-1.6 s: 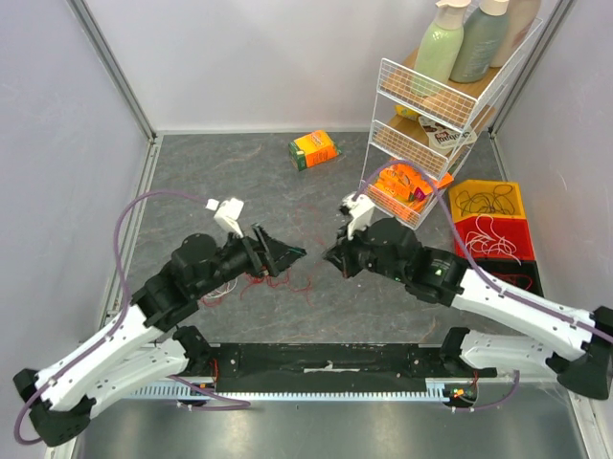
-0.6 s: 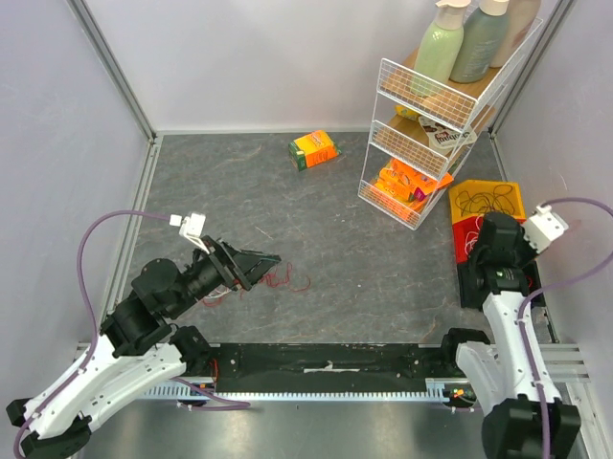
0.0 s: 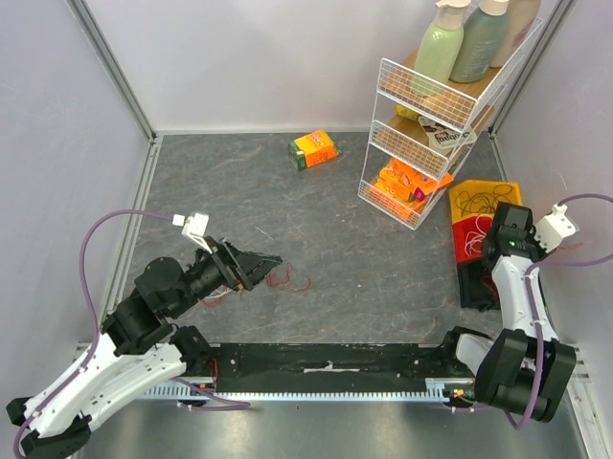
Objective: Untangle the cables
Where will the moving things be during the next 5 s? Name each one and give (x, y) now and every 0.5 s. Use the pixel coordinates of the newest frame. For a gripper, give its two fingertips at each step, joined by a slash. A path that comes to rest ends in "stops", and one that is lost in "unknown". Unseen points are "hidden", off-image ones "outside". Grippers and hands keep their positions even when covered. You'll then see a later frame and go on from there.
red cable: (536, 268) hidden hidden (490, 285) (489, 287) (485, 285) stops
robot's left gripper: (265, 254)/(280, 257) (266, 257)/(282, 259) (261, 258)/(278, 260) (262, 259)/(279, 261) (259, 259)/(276, 262) (259, 260)/(276, 263) (261, 261)/(278, 263) (265, 260)/(282, 261) (266, 258)/(284, 264) stops
robot's right gripper: (531, 264)/(531, 264) (508, 235)/(508, 235) (508, 228)/(508, 228) (507, 273)/(507, 273) (493, 288)/(493, 288) (488, 279)/(496, 293) (482, 256)/(504, 283) (467, 230)/(499, 248) (434, 249)/(456, 254) (442, 249)/(442, 249) (485, 245)/(485, 245)

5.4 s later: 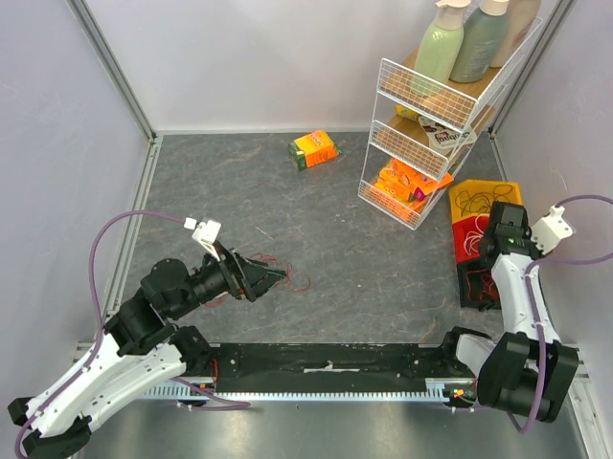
red cable: (278, 274) (278, 274) (278, 274) (278, 274) (278, 274) (278, 272) (297, 255) (337, 250) (358, 269) (360, 272) (369, 258)
red cable: (239, 288) (239, 288) (239, 288) (239, 288) (239, 288) (242, 286) (256, 275) (279, 273) (295, 282) (299, 284) (277, 274)
coiled white cable: hidden hidden hidden hidden hidden hidden (220, 285) (239, 285) (268, 286) (274, 289) (263, 274)
robot's left gripper: (269, 264)/(285, 271) (271, 265)/(287, 271) (270, 267)/(286, 272) (255, 266)/(277, 264) (245, 281)/(268, 273) (245, 284)/(265, 271) (245, 273)/(256, 259) (240, 273)/(242, 270) (233, 270)/(234, 268) (275, 276)/(293, 270) (296, 287)/(305, 286)
robot's right gripper: (526, 268)/(526, 268) (521, 274)/(522, 274) (514, 251)/(535, 273) (401, 229)/(432, 232) (296, 272)/(313, 266) (289, 273)/(290, 273) (333, 239)/(333, 239) (426, 188)/(426, 188) (516, 182)/(516, 182) (442, 184)/(442, 184) (464, 178)/(464, 178)

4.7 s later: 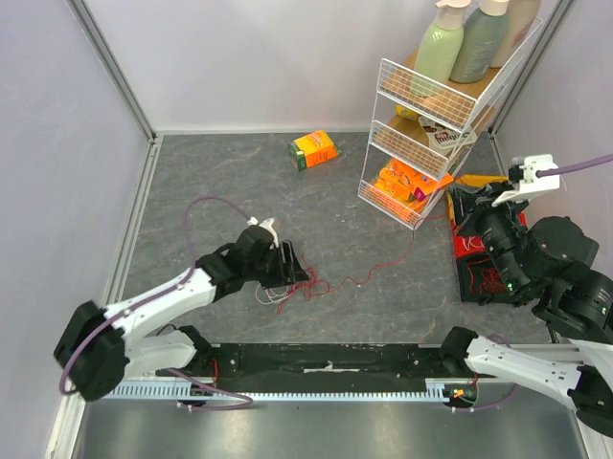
red cable: (358, 270) (375, 252) (391, 234) (411, 273) (376, 302) (342, 302) (346, 293) stops
red cable: (300, 284) (265, 269) (230, 254) (237, 280) (222, 273) (232, 249) (283, 235) (299, 232) (309, 234) (304, 241) (299, 248)
coiled white cable: (274, 290) (257, 265) (241, 240) (247, 268) (258, 283) stops
robot's left gripper: (290, 280)/(306, 277) (291, 285)/(291, 285) (226, 262)/(226, 262) (176, 273)/(176, 273) (180, 256)/(180, 256) (181, 175)/(181, 175) (245, 165)/(245, 165) (282, 161)/(282, 161) (296, 220)/(296, 220) (299, 240)/(309, 237) (265, 240)/(285, 235)
robot's right gripper: (448, 182)/(448, 182) (486, 176)/(486, 176) outside outside (476, 181)/(476, 181) (363, 257)/(367, 255) (347, 242)/(377, 225) (351, 256)/(381, 239) (339, 257)/(368, 242) (321, 252)/(346, 243) (310, 246)/(334, 232)

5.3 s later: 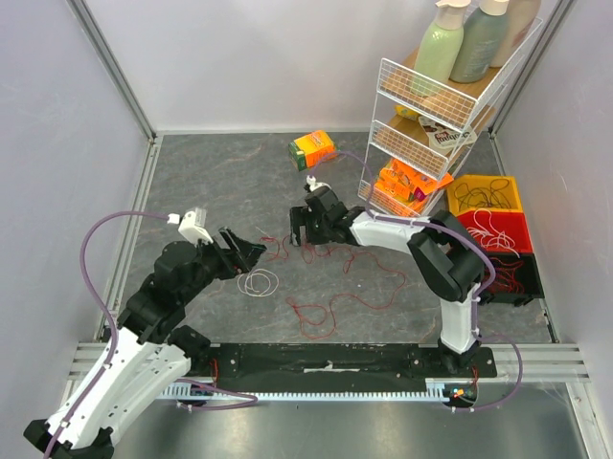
red cable: (346, 293) (346, 293) (346, 293) (346, 293) (346, 293) (346, 293) (346, 293) (346, 293) (346, 293) (346, 293) (330, 292)
red cable: (299, 249) (299, 254) (303, 259) (318, 261) (370, 253) (485, 270) (495, 272) (496, 270) (497, 269) stops
robot's left gripper: (243, 251)/(263, 246) (237, 259)/(258, 253) (238, 261)/(259, 255) (238, 261)/(258, 255) (240, 262)/(260, 256) (244, 263)/(263, 259) (249, 266)/(266, 263) (252, 268)/(270, 264) (270, 282)/(290, 277) (298, 299)/(317, 301) (306, 266)/(322, 281)
robot's right gripper: (292, 242)/(317, 238) (277, 248)/(303, 243) (291, 251)/(306, 246) (312, 253)/(312, 253) (384, 215)/(384, 215) (521, 247)/(521, 247) (520, 262)/(520, 262) (506, 244)/(527, 265) (370, 259)/(400, 257) (384, 282)/(408, 283) (352, 269)/(352, 269)

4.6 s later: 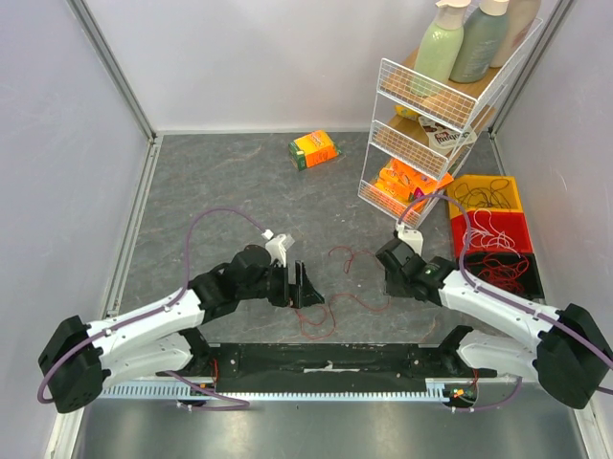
red cable: (344, 293) (324, 292) (310, 288) (307, 275) (295, 274) (289, 274) (319, 269) (349, 264) (402, 262) (487, 255) (516, 246)
robot's left gripper: (303, 296)/(322, 299) (307, 252)/(323, 272) (329, 257)/(340, 280) (328, 254)/(328, 254) (304, 254)/(304, 254) (300, 254)/(300, 254) (301, 254)/(301, 254) (281, 252)/(298, 246) (274, 256)/(292, 251) (275, 261)/(292, 257) (277, 264)/(292, 261)
robot's right gripper: (388, 287)/(398, 288) (337, 261)/(337, 261) (315, 234)/(315, 234) (310, 222)/(329, 212) (304, 300)/(324, 276) (283, 287)/(293, 274) (282, 278)/(282, 278) (323, 260)/(323, 260) (437, 212)/(437, 212) (520, 204)/(520, 204) (590, 214)/(590, 214)

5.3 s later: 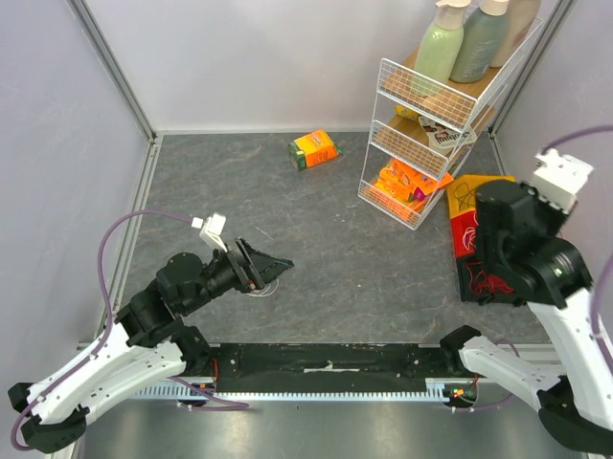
red cable: (504, 261) (496, 260) (516, 255) (512, 257) (505, 268) stops
robot's left gripper: (276, 265)/(291, 262) (269, 269)/(284, 267) (272, 271)/(288, 268) (273, 274)/(289, 270) (274, 276)/(290, 271) (268, 280)/(280, 277) (267, 280)/(280, 276) (263, 276)/(278, 272) (248, 283)/(273, 275) (236, 291)/(261, 279) (211, 291)/(231, 277)
robot's right gripper: (561, 206)/(561, 206) (558, 213)/(558, 213) (576, 229)/(576, 229) (559, 215)/(559, 215) (552, 254)/(552, 254) (510, 273)/(510, 273) (495, 277)/(495, 277) (501, 258)/(510, 271) (445, 220)/(473, 235) (307, 285)/(330, 266) (263, 280)/(281, 257)

